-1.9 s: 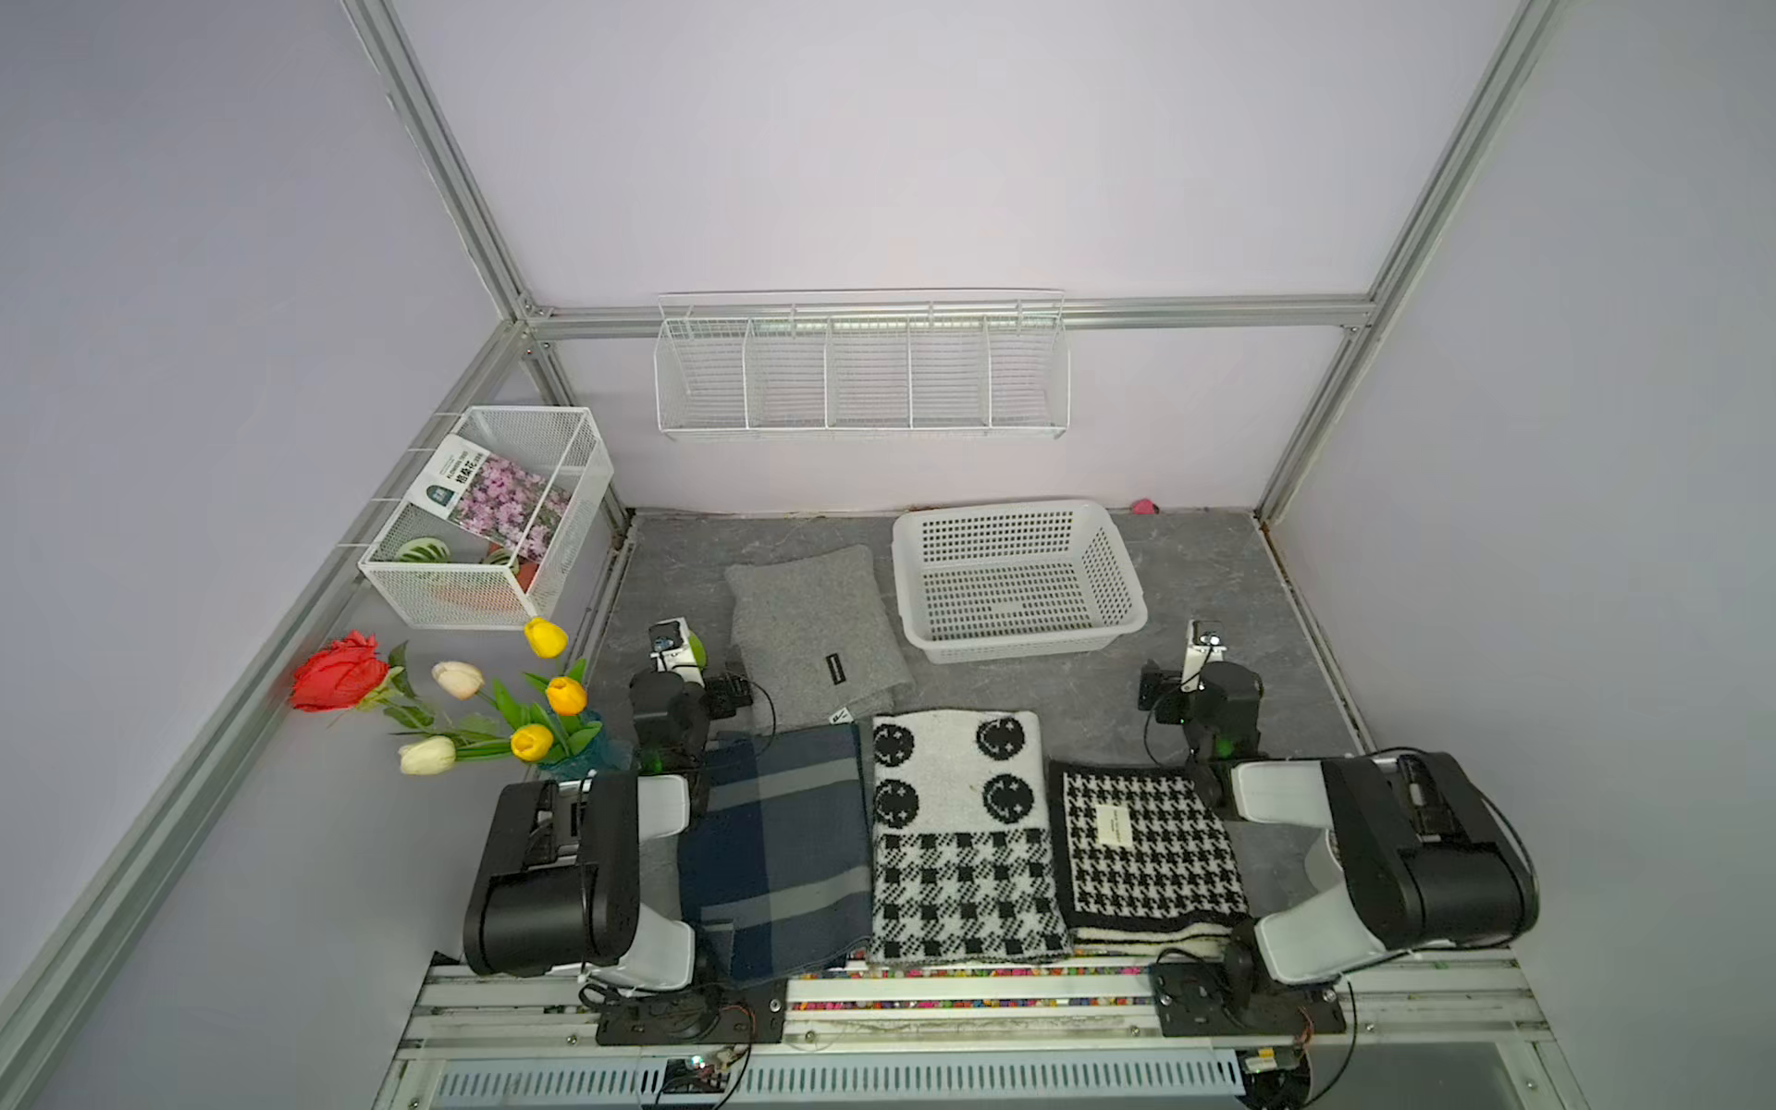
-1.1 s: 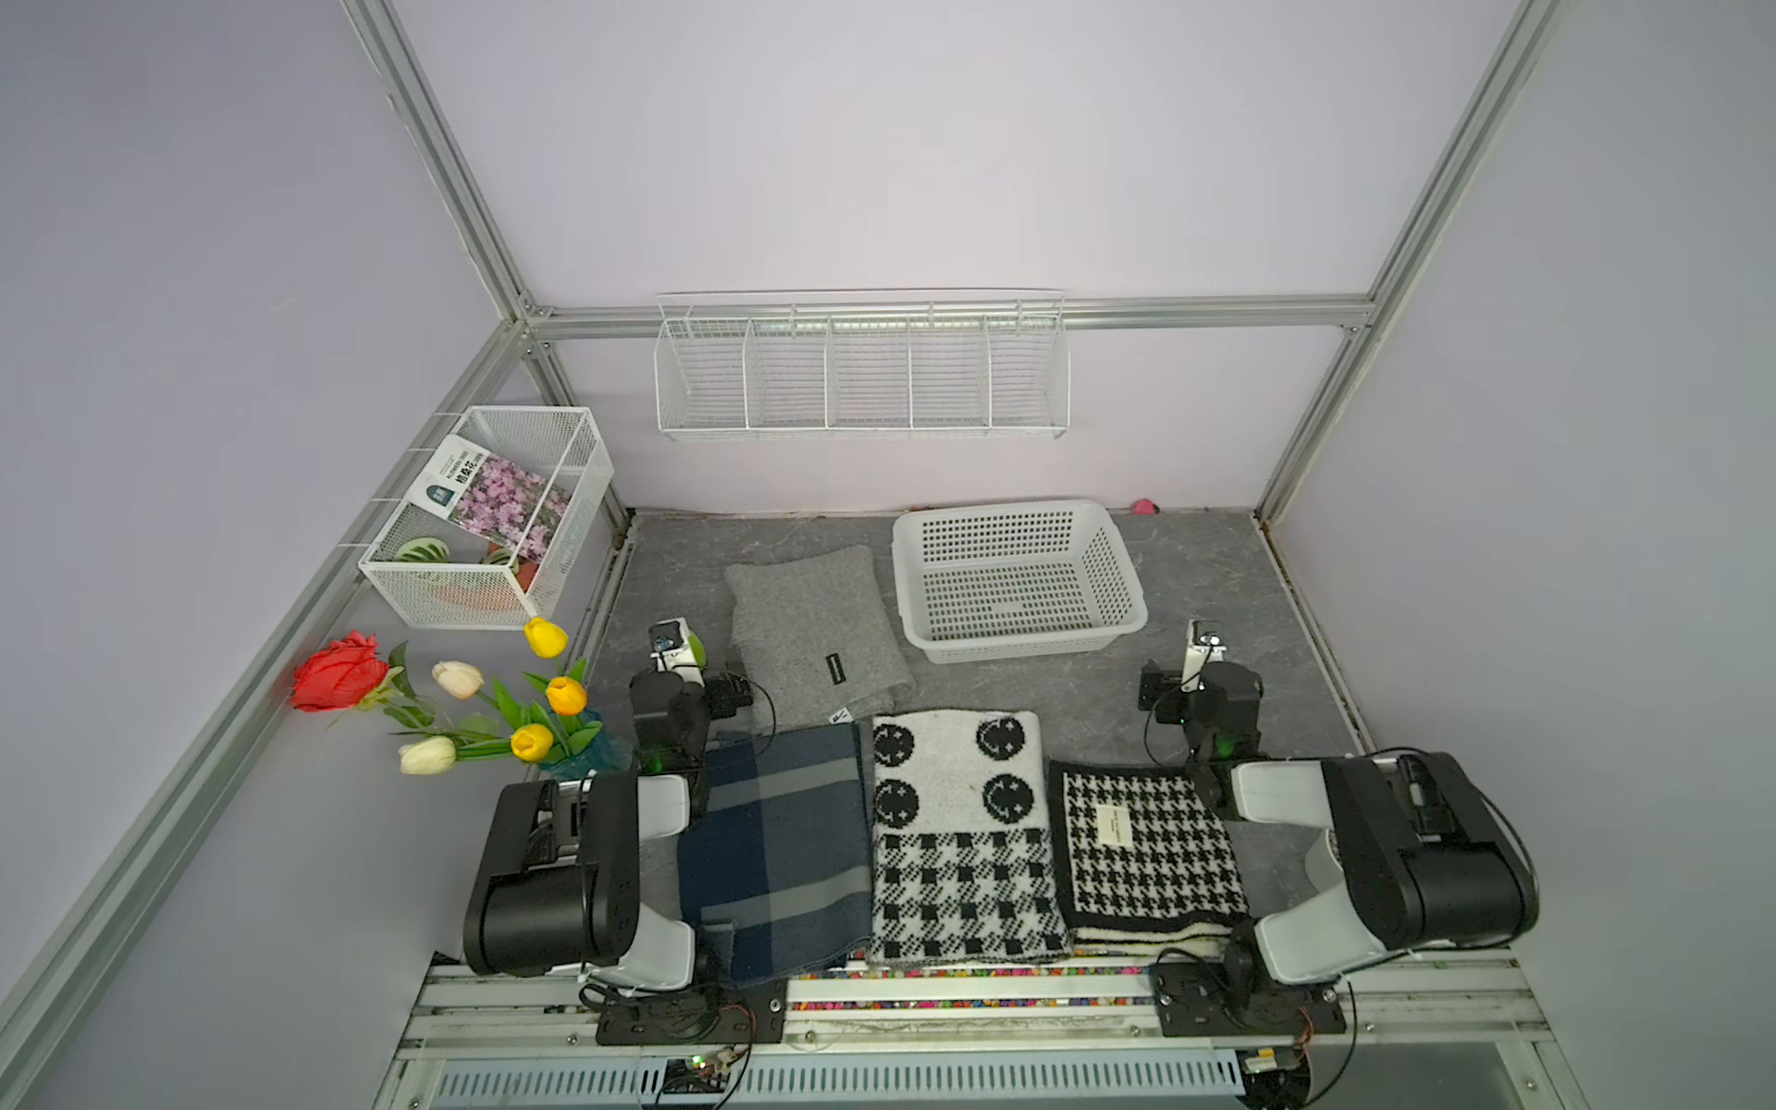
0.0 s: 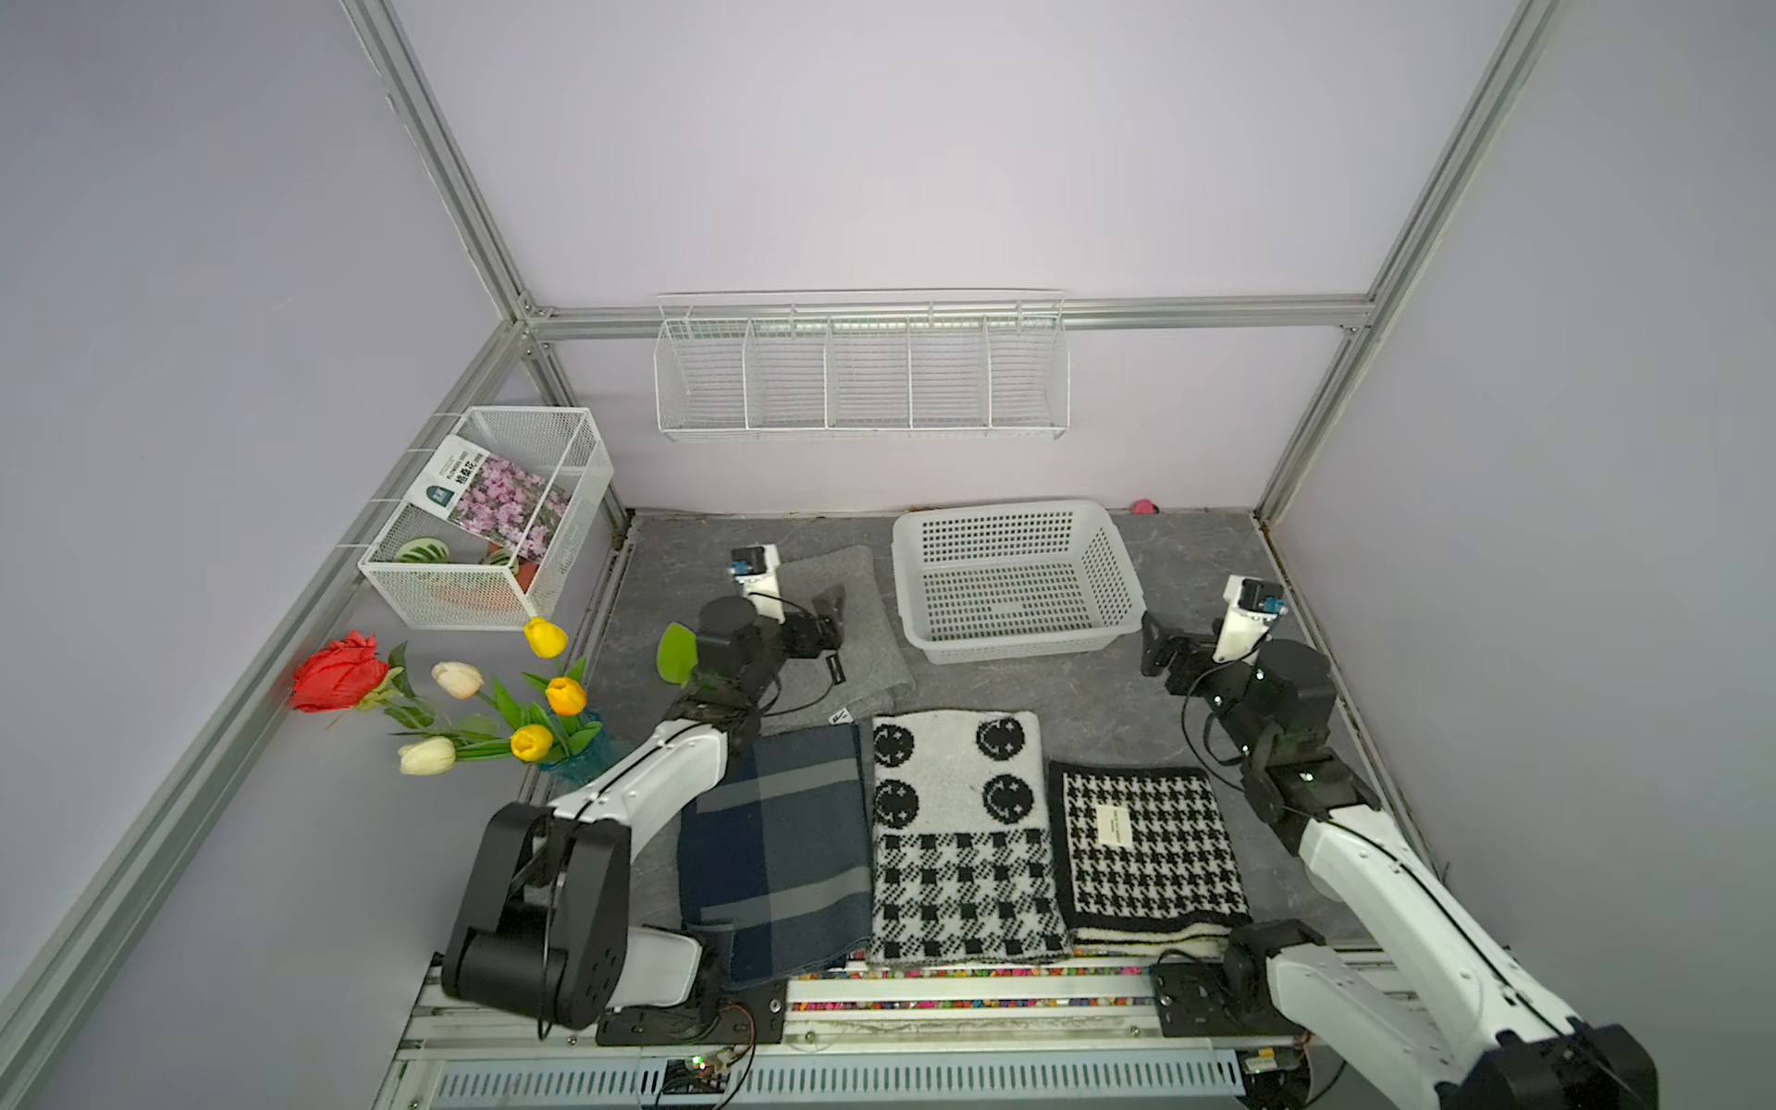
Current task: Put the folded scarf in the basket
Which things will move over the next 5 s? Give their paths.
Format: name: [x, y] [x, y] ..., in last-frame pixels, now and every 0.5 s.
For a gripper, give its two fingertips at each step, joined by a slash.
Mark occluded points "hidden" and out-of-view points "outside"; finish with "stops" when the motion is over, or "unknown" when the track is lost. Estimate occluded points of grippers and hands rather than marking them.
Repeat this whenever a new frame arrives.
white plastic basket: [1018, 577] [1018, 577] [1018, 577] [1030, 608] [1028, 627] stops
black-bordered houndstooth scarf: [1149, 849] [1149, 849] [1149, 849] [1149, 849] [1149, 849] [1149, 849] [1155, 849] [1173, 848] [1184, 846] [1179, 846] [1199, 852]
robot's left gripper: [781, 591]/[842, 589] [870, 591]/[915, 585] [888, 611]/[918, 607] [907, 614]/[916, 612] [896, 641]/[915, 637] [880, 626]/[912, 626] [872, 692]/[902, 694] [889, 688]/[917, 692] stops
robot's right gripper: [1145, 614]/[1212, 621] [1081, 696]/[1138, 687] [1098, 690]/[1153, 682] [1095, 694]/[1150, 686] [1089, 702]/[1142, 694] [1065, 769]/[1105, 755] [1041, 836]/[1086, 825] [1096, 801]/[1148, 809] [1083, 804]/[1134, 801] [1091, 851]/[1135, 839] [1114, 854]/[1172, 837]

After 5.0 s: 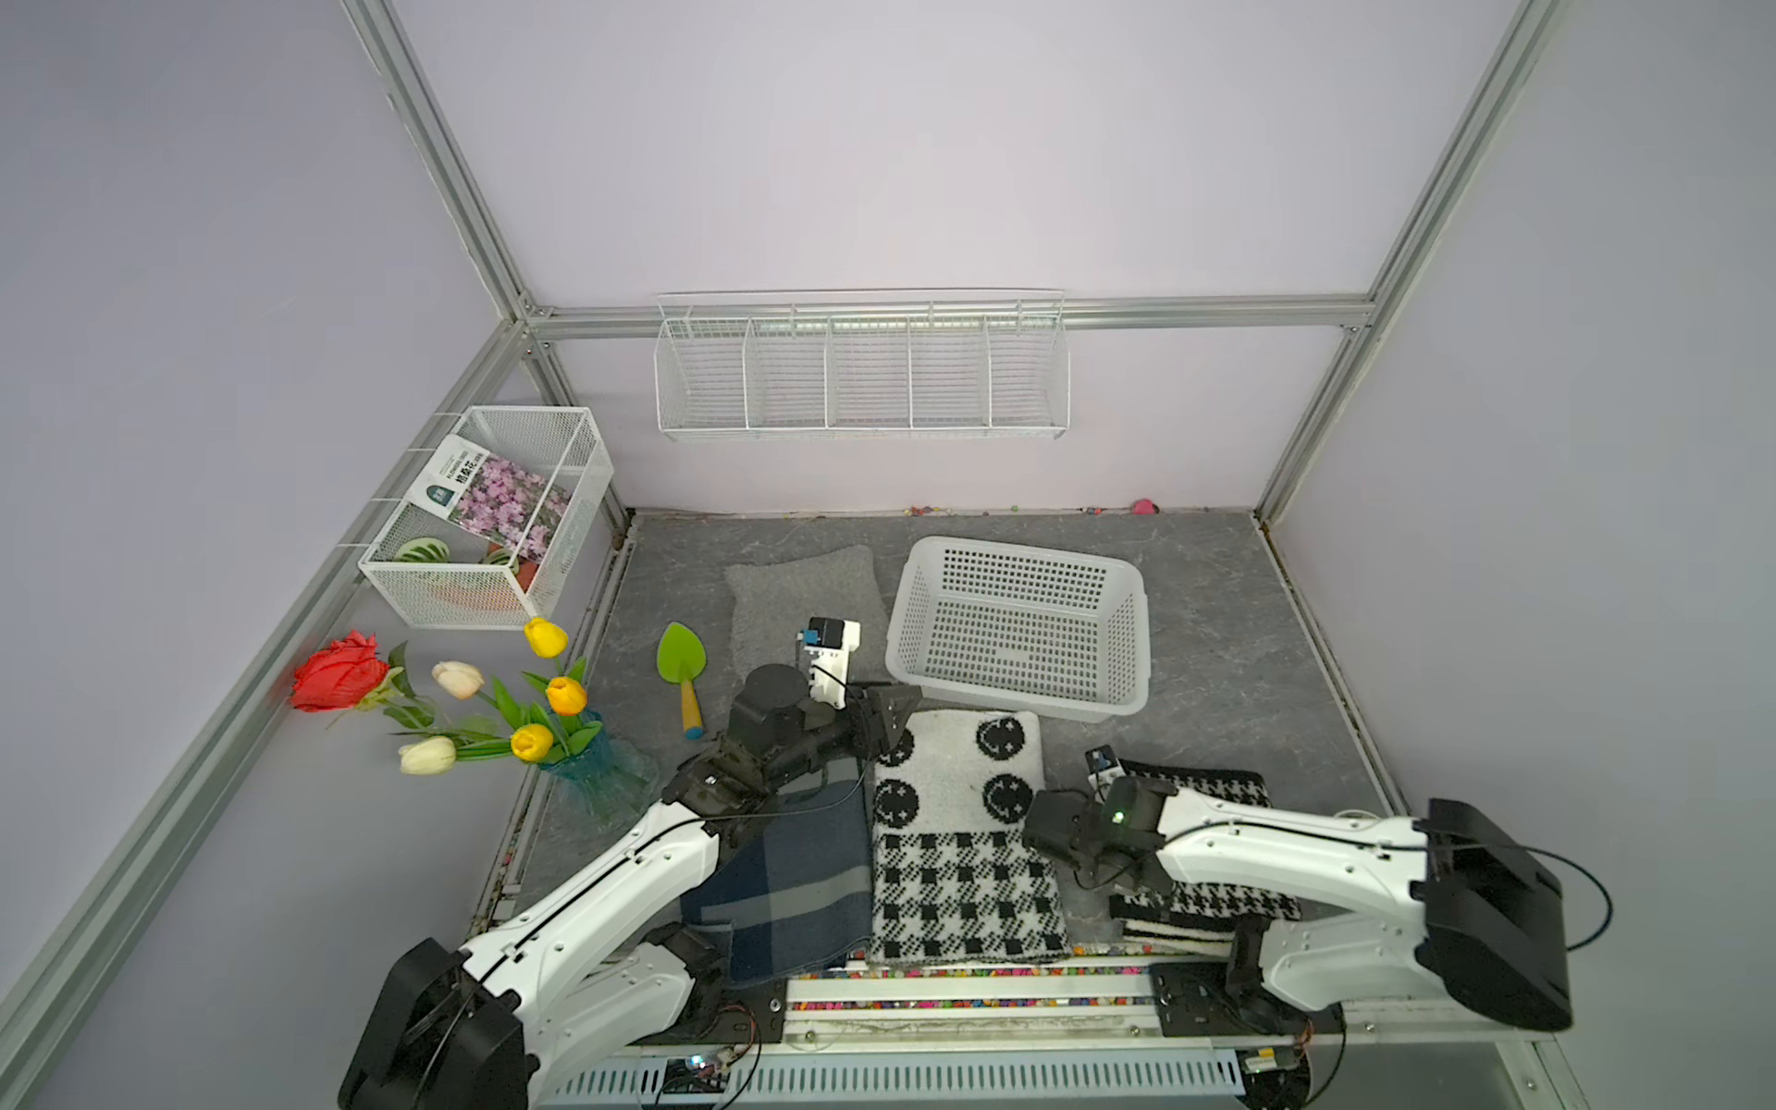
black and white smiley scarf: [963, 835] [963, 835] [965, 838] [989, 841] [991, 841] [991, 846] [995, 888] stops
robot's left gripper: [891, 688]/[919, 692] [887, 693]/[916, 697] [888, 694]/[916, 698] [890, 712]/[917, 714] [876, 717]/[903, 718] [857, 718]/[885, 717] [880, 753]/[910, 752] [900, 754]/[930, 755] [916, 777]/[946, 780] [902, 762]/[934, 764] [913, 777]/[951, 784]
robot's right gripper: [1114, 854]/[1172, 837] [1039, 880]/[1094, 860] [1025, 906]/[1065, 889] [1069, 843]/[1113, 824] [950, 799]/[992, 774] [907, 773]/[940, 752] [909, 842]/[940, 812] [976, 806]/[1013, 786] [994, 812]/[1031, 794] [990, 811]/[1026, 792] [974, 805]/[1011, 785]

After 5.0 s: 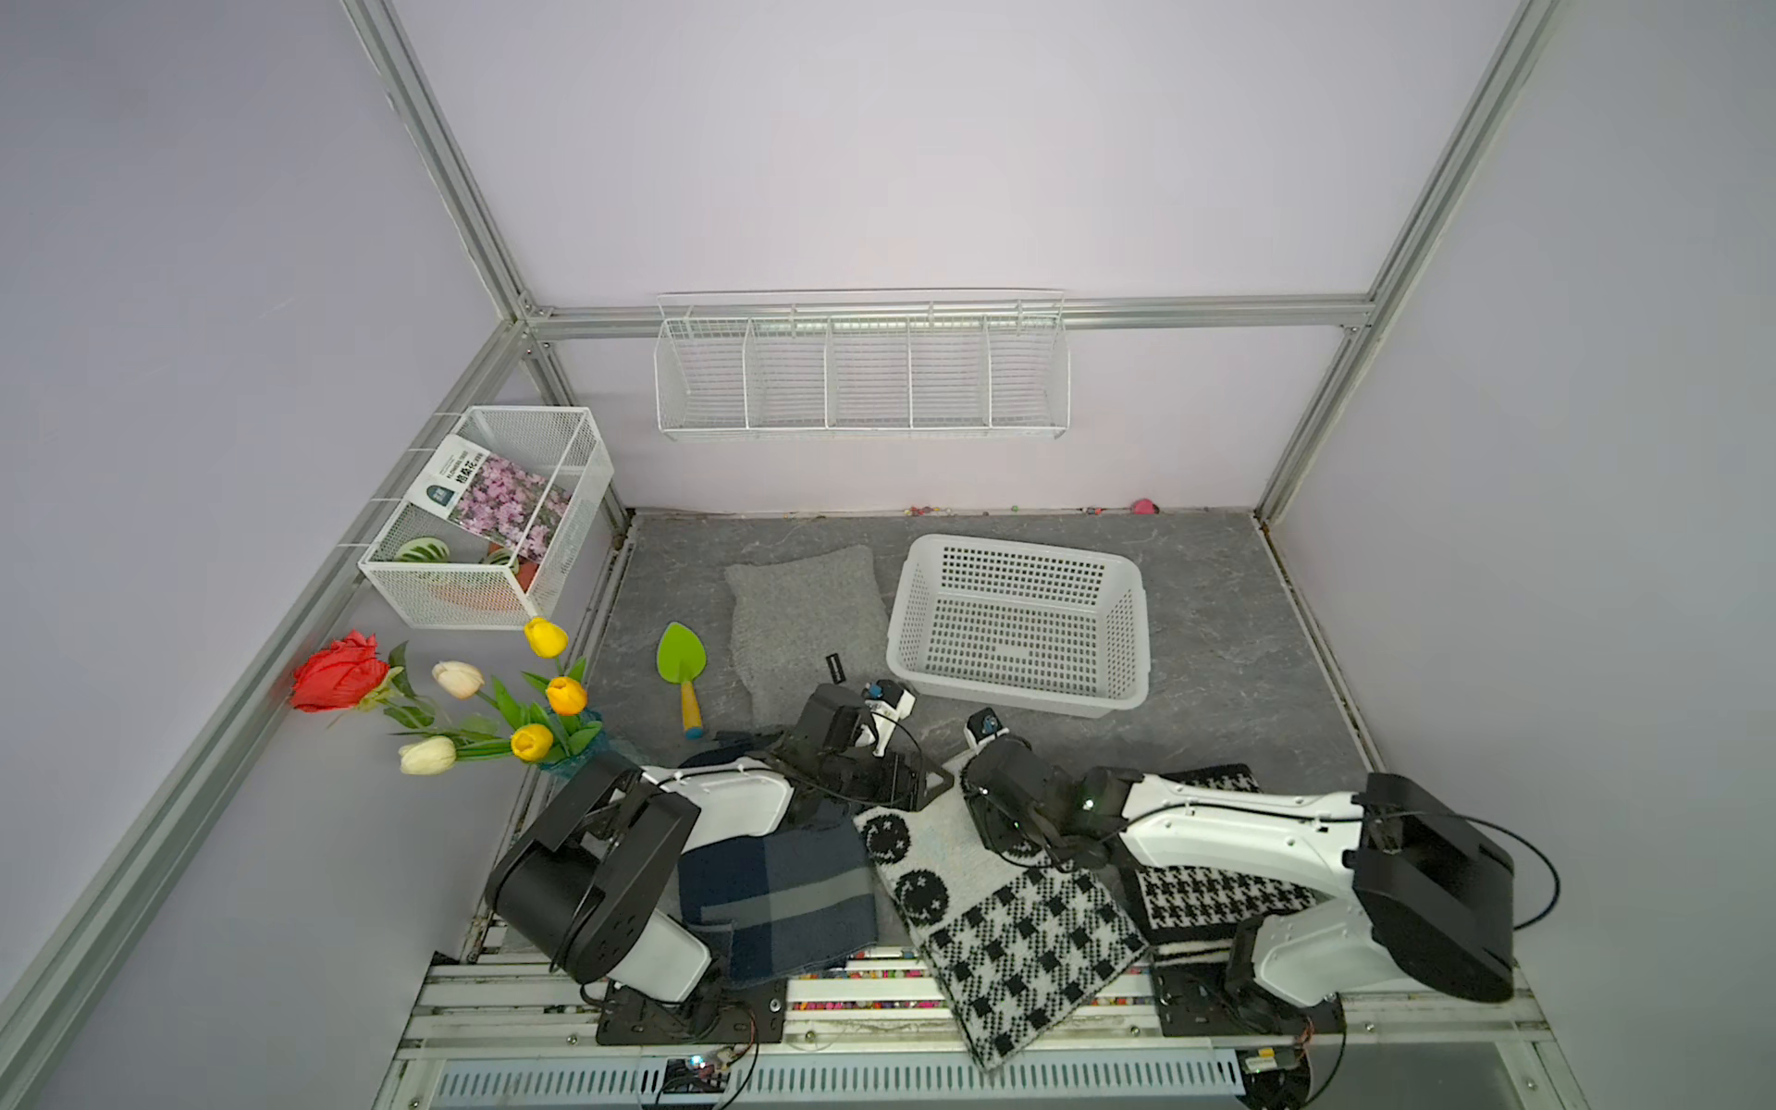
black and white smiley scarf: [996, 899] [996, 899] [949, 855] [947, 853] [946, 852] [945, 847] [951, 819] [975, 754] [1008, 654] [1018, 630] [1018, 622]
robot's left gripper: [911, 775]/[951, 782] [948, 787]/[956, 789] [876, 766]/[878, 766] [867, 763]/[870, 762] [870, 761]/[872, 761] [873, 763]/[876, 763] [893, 760]/[896, 760] [908, 695]/[911, 695] [935, 596]/[937, 596] [951, 580]/[953, 579] [949, 579]/[952, 578]
robot's right gripper: [971, 804]/[1008, 784] [1000, 793]/[1039, 774] [1011, 823]/[1061, 803] [1039, 868]/[1090, 859] [1032, 898]/[1083, 891] [992, 865]/[1024, 863] [1025, 834]/[1030, 833] [1041, 756]/[1048, 753] [1078, 649]/[1086, 647] [1078, 626]/[1085, 625] [1073, 627]/[1079, 626]

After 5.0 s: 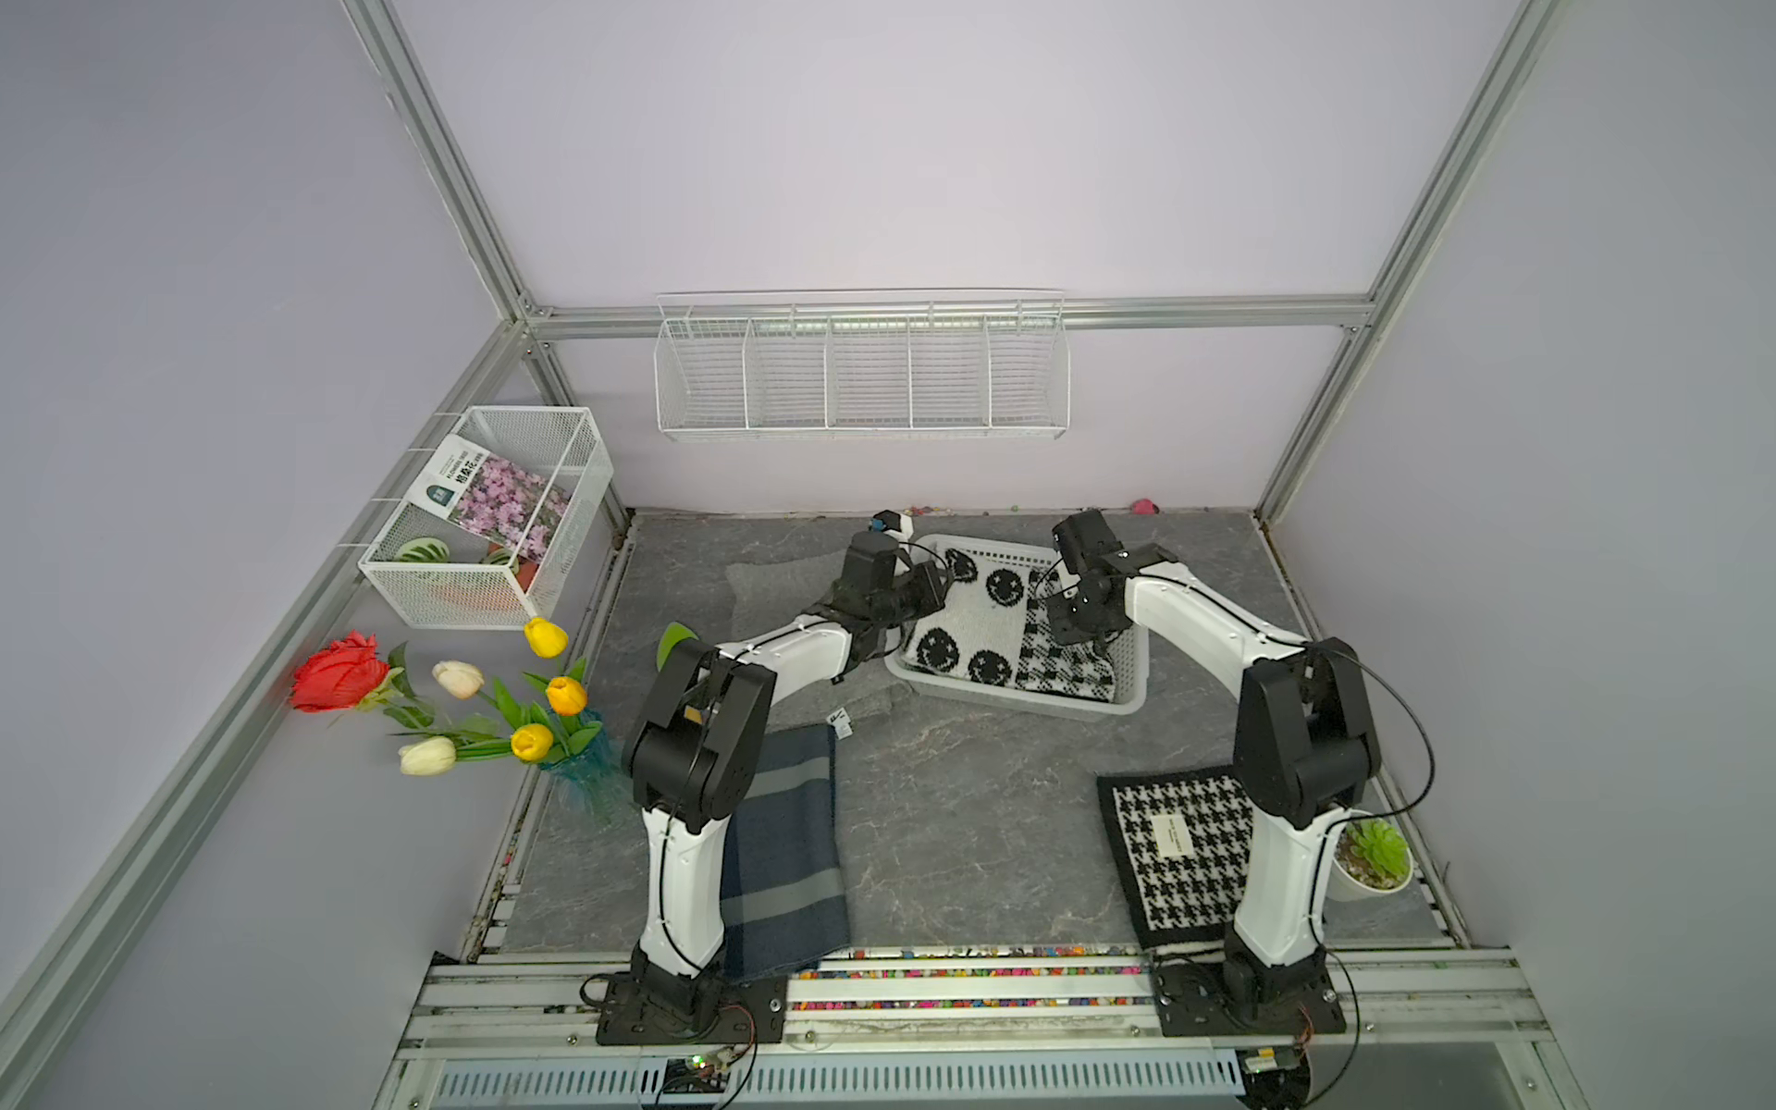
robot's left gripper: [949, 579]/[952, 578] [946, 581]/[956, 578] [940, 583]/[962, 578] [952, 592]/[979, 590] [983, 578]/[1009, 577] [962, 600]/[984, 598] [963, 605]/[985, 603] [977, 577]/[1003, 576] [898, 643]/[926, 642] [841, 699]/[869, 696] [852, 702]/[879, 700]
robot's right gripper: [1073, 627]/[1079, 626] [1079, 632]/[1085, 631] [1089, 641]/[1097, 639] [1104, 623]/[1137, 615] [1080, 623]/[1107, 617] [1074, 638]/[1096, 631] [1083, 598]/[1106, 589] [1069, 607]/[1097, 595] [977, 736]/[1005, 722] [859, 871]/[885, 845] [814, 938]/[839, 908]

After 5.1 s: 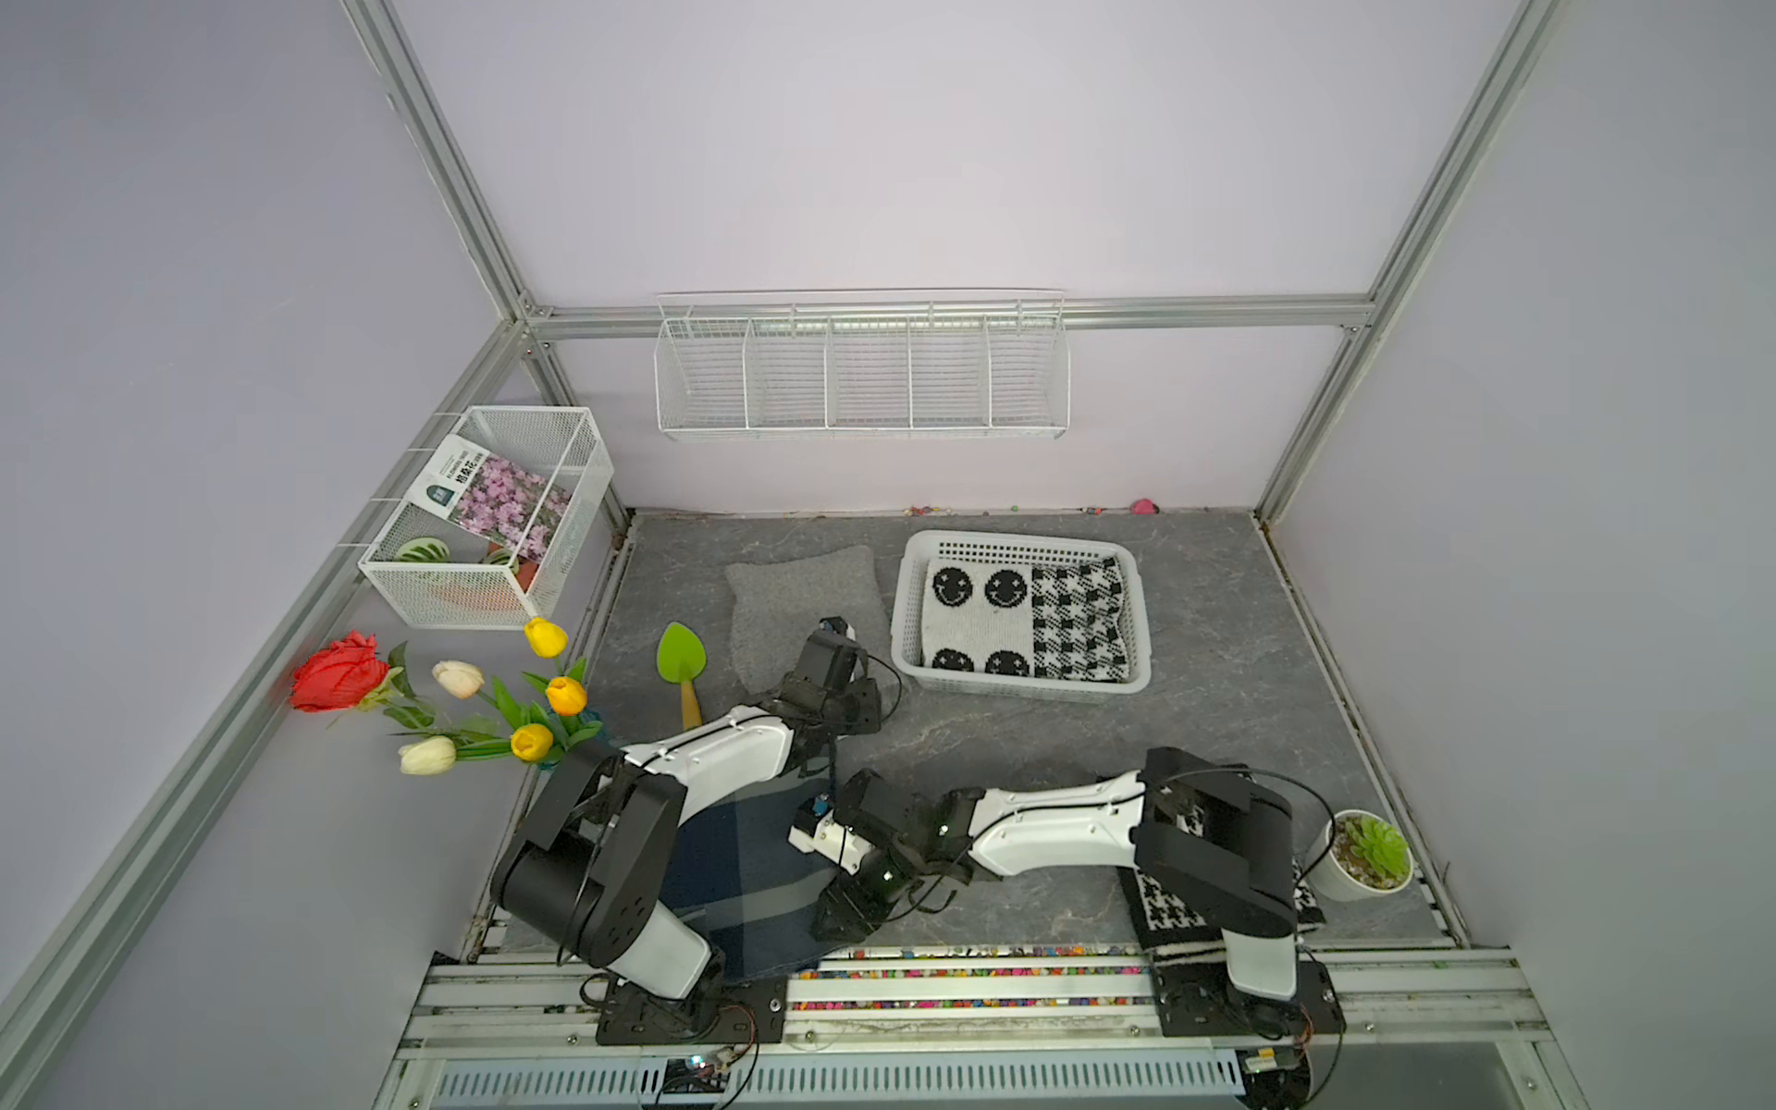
navy striped scarf: [746, 855] [788, 849] [879, 832] [894, 821] [921, 798] [956, 794] [960, 794] [962, 805] stops
robot's left gripper: [852, 702]/[880, 700] [853, 696]/[880, 694] [866, 700]/[892, 699] [860, 709]/[888, 708] [855, 713]/[883, 712] [835, 741]/[874, 739] [843, 747]/[881, 742] [883, 758]/[884, 758] [856, 780]/[858, 780] [849, 777]/[876, 771] [872, 772]/[875, 771]
robot's right gripper: [814, 936]/[834, 910] [898, 865]/[904, 860] [1011, 778]/[1040, 767] [967, 828]/[991, 809] [974, 792]/[1001, 779] [1022, 796]/[1052, 784] [1023, 795]/[1054, 783] [1025, 795]/[1058, 782] [1046, 796]/[1087, 788] [1014, 795]/[1048, 789] [1012, 793]/[1017, 792]

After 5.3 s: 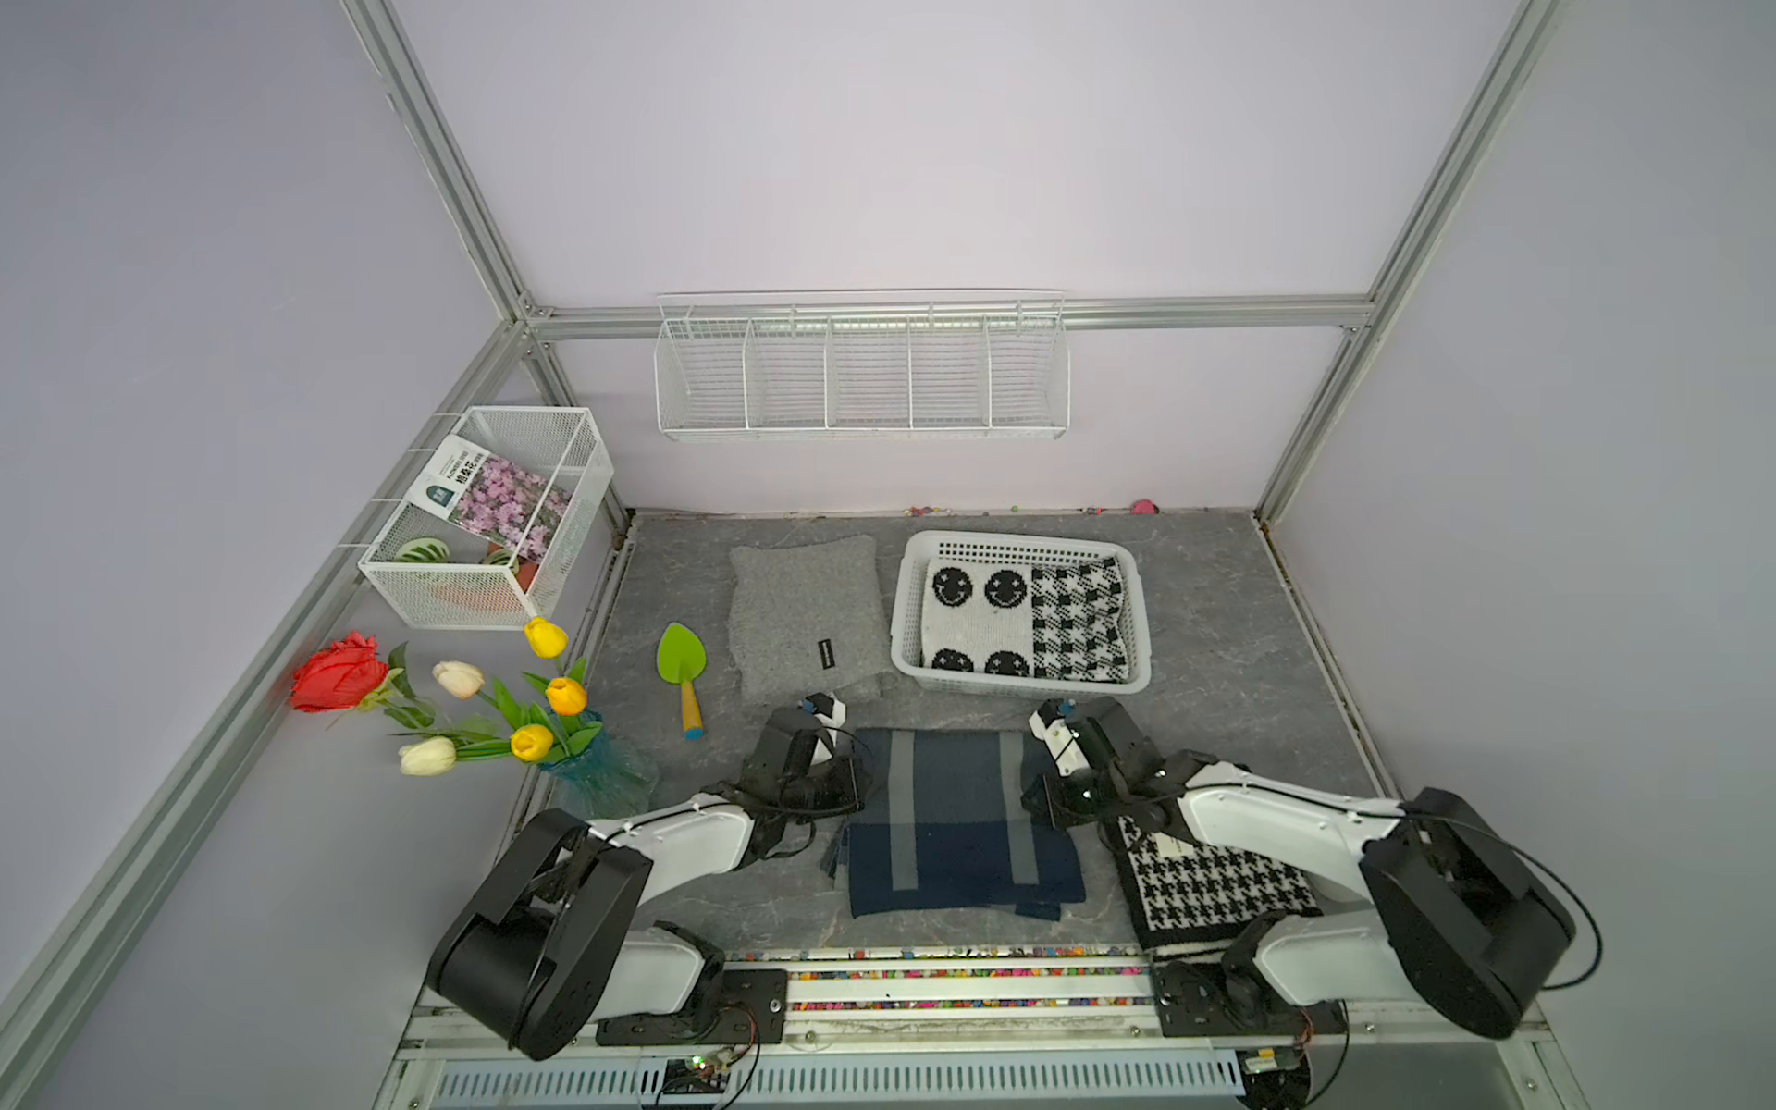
navy striped scarf: [957, 819] [977, 777] [995, 721] [1015, 648] [1023, 612] stops
robot's left gripper: [874, 780]/[877, 779] [887, 774]/[890, 774] [906, 698]/[910, 698] [950, 570]/[953, 570] [964, 572]/[967, 570] [955, 568]/[974, 563] [944, 565]/[969, 558] [949, 539]/[976, 534] [968, 571]/[989, 566] stops
robot's right gripper: [1024, 801]/[1029, 801] [1017, 805]/[1022, 803] [1045, 721]/[1051, 719] [1089, 607]/[1096, 606] [1086, 596]/[1092, 595] [1070, 606]/[1096, 600] [1091, 586]/[1124, 580] [1064, 582]/[1095, 574] [1069, 604]/[1095, 596] [1072, 593]/[1101, 585] [1092, 633]/[1108, 628]

